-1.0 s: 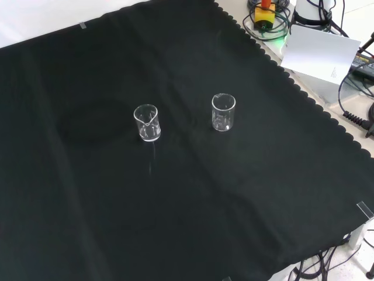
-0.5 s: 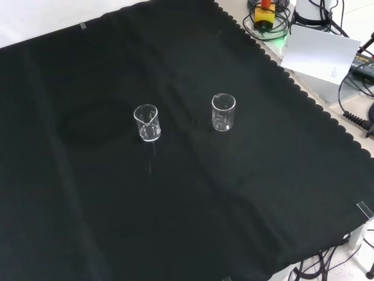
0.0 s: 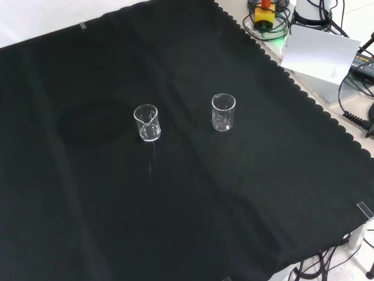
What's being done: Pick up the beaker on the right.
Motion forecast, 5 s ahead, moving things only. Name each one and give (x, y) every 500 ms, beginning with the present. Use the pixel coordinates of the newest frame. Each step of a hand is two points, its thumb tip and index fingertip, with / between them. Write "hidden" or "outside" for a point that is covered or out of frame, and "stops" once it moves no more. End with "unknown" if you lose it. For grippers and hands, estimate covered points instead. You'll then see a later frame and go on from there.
white and black robot hand: outside outside outside outside (152, 56)/(109, 50) (155, 67)/(110, 63) (159, 85)/(113, 85) (164, 102)/(116, 107) (164, 108)/(117, 113) (164, 114)/(118, 118) (164, 119)/(120, 123)

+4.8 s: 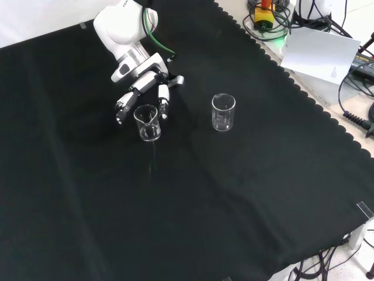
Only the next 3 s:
clear glass beaker: (147, 123) (147, 124) (147, 125) (146, 125) (145, 124) (142, 118) (139, 108)
white and black robot hand: (164, 118)/(119, 122) (164, 122)/(121, 125) (163, 125)/(123, 128) (162, 125)/(123, 128) (160, 124)/(127, 128) (156, 120)/(125, 123) (155, 111)/(122, 113)

